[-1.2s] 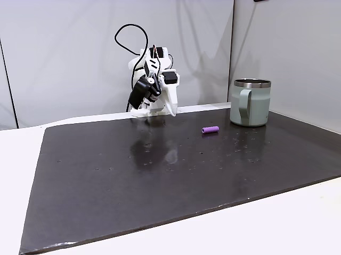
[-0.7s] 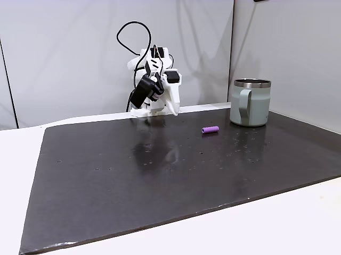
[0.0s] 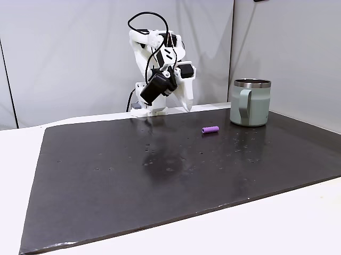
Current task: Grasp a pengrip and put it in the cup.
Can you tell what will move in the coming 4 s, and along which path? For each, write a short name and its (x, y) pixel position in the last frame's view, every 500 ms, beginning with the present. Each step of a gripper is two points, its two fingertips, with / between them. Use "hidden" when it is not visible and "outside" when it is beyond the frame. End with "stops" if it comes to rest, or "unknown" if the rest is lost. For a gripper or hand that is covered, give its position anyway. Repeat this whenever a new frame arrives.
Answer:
purple pen grip: (210, 130) (210, 130) (211, 129) (211, 128) (211, 125) (215, 109) (226, 74) hidden hidden
white robot gripper: (187, 110)/(189, 112) (194, 122)/(197, 123) (200, 124)/(205, 126) (205, 127)/(214, 129) (209, 125)/(217, 128) (213, 109)/(217, 111) (227, 75)/(233, 73) (237, 73)/(247, 67) (246, 71)/(261, 60)

